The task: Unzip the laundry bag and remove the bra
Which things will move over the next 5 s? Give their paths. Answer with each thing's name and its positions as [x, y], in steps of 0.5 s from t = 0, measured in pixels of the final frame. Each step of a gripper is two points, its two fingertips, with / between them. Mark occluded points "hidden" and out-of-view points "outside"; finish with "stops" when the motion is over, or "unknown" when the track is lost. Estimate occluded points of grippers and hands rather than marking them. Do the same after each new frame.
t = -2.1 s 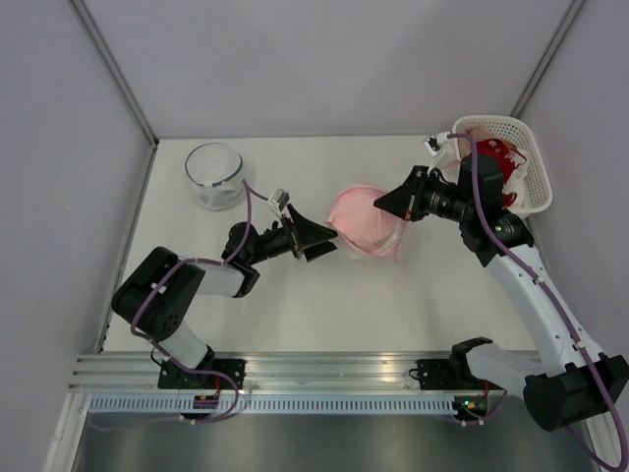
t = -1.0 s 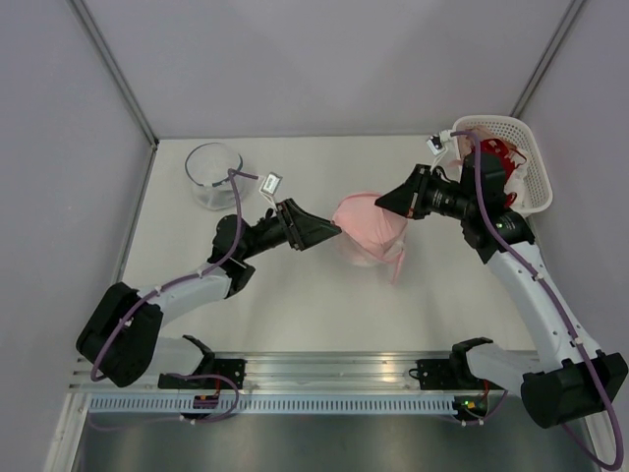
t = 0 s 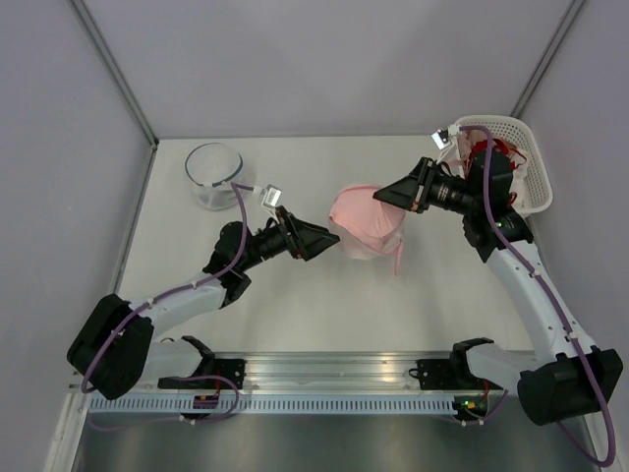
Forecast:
pink bra: [368, 217] [365, 214] [364, 216] [366, 217] [363, 212] [364, 198] [386, 187] [409, 167] [446, 137] [496, 100] [516, 101]
white mesh laundry bag with pink trim: [369, 230] [368, 228] [369, 231] [368, 231] [367, 237] [366, 253] [366, 261] stops
robot's left gripper: [328, 229]/[339, 236] [330, 228]/[341, 233] [333, 225]/[341, 228] [336, 225]/[338, 226] [335, 226]/[335, 226] [323, 244]/[323, 244] [322, 250]/[323, 250] [305, 252]/[322, 251] [291, 250]/[307, 251] [284, 260]/[301, 260] [280, 264]/[298, 263]
robot's right gripper: [375, 194]/[375, 194] [374, 193]/[374, 193] [373, 195]/[373, 195] [373, 195]/[373, 195] [373, 195]/[373, 195] [380, 187]/[380, 187] [396, 160]/[396, 160] [418, 148]/[418, 148] [467, 100]/[467, 100] [530, 39]/[530, 39] [531, 60]/[531, 60]

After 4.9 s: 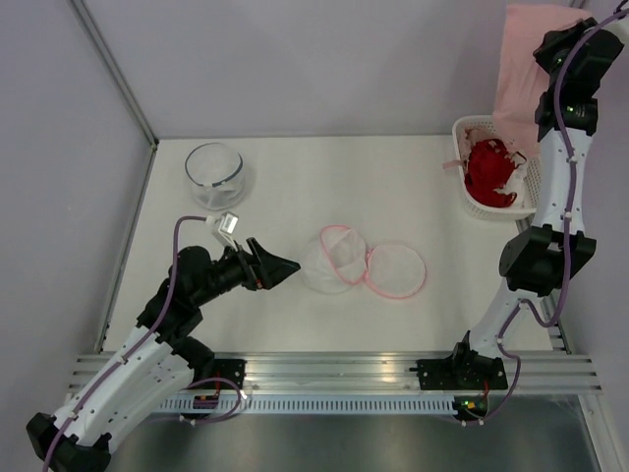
pink bra: [531, 77] [482, 156] [493, 165] [503, 170] [509, 173] stops
white mesh laundry bag with pink trim: [362, 264] [362, 264] [362, 264] [362, 264] [362, 264] [362, 264] [362, 264] [362, 264] [362, 264] [362, 253] [341, 241]
robot's left gripper: [280, 264]/[298, 264] [281, 266]/[298, 266] [281, 272]/[297, 272] [279, 271]/[293, 272] [273, 264]/[286, 269] [258, 253]/[273, 261] [253, 255]/[268, 264] [251, 255]/[267, 262] [242, 256]/[258, 263] [241, 260]/[257, 268] [242, 262]/[257, 269]
robot's right gripper: [549, 34]/[549, 34] [488, 175]/[488, 175] [519, 179]/[519, 179] [502, 149]/[519, 174] [471, 104]/[499, 124] [435, 216]/[463, 230] [408, 266]/[426, 285] [412, 273]/[427, 292] [416, 288]/[416, 288] [419, 251]/[419, 251] [393, 217]/[393, 217]

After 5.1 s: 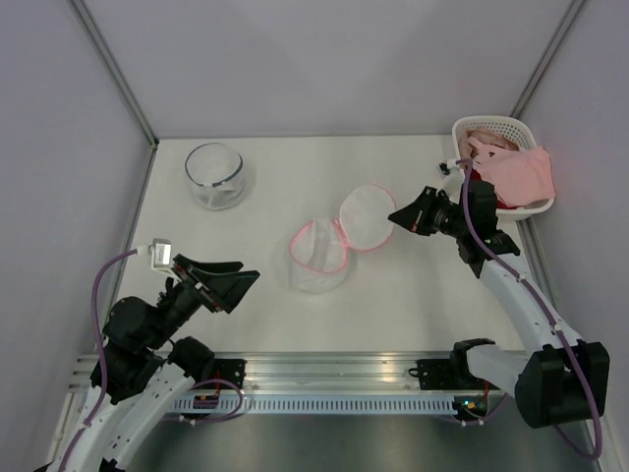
white mesh laundry bag with pink trim: [339, 240] [328, 249] [309, 260] [279, 278] [270, 283] [283, 278] [286, 276] [285, 277] [322, 240] [378, 204] [363, 208]
robot's left gripper: [242, 262]/[257, 269] [242, 262]/[257, 270] [236, 261]/[250, 269] [216, 258]/[228, 267] [208, 256]/[220, 264] [206, 257]/[218, 265] [208, 258]/[220, 266] [208, 259]/[221, 266] [209, 260]/[222, 267] [214, 260]/[228, 265] [215, 260]/[229, 266]
robot's right gripper: [391, 216]/[391, 216] [370, 219]/[370, 219] [345, 235]/[345, 235] [309, 246]/[309, 246] [272, 276]/[280, 270] [299, 256]/[313, 249] [338, 252]/[356, 254] [333, 256]/[335, 256] [372, 216]/[372, 216] [427, 185]/[427, 185] [393, 187]/[393, 187]

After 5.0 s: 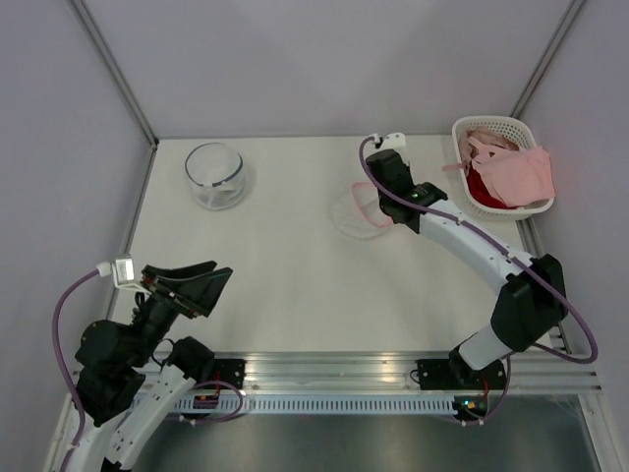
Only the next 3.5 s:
white mesh laundry bag with pink trim: [366, 207] [339, 214] [314, 221] stops
robot's left gripper: [215, 260]/[229, 266] [213, 261]/[226, 268] [212, 261]/[226, 268] [212, 261]/[226, 268] [233, 262]/[249, 267] [248, 261]/[266, 262] [256, 265]/[275, 268] [259, 261]/[279, 267]
robot's right gripper: [397, 187]/[397, 187] [351, 195]/[351, 195] [310, 219]/[318, 211] [300, 234]/[321, 215] [337, 230]/[370, 216] [372, 250]/[403, 239] [376, 256]/[407, 245] [374, 256]/[405, 245]

